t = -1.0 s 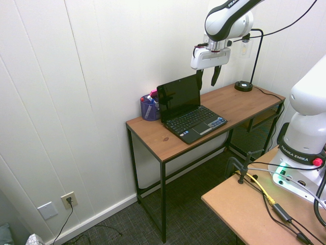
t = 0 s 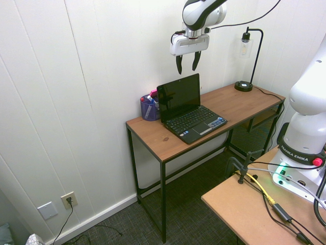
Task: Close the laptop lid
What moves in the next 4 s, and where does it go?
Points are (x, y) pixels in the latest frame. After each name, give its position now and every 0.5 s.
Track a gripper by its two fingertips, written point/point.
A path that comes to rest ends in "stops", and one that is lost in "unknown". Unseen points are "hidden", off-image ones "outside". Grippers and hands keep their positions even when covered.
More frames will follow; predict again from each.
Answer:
black laptop: (187, 110) (187, 110) (187, 110) (188, 110) (189, 112) (192, 116) (194, 121) (195, 123) (195, 125)
robot gripper: (180, 74)/(194, 70) (178, 77)/(187, 75) (175, 80)/(180, 79) (175, 83)/(176, 83) (181, 88)/(182, 88) (189, 99)/(190, 99) (198, 110)/(199, 110) (201, 119)/(203, 118) (203, 125)/(205, 125)

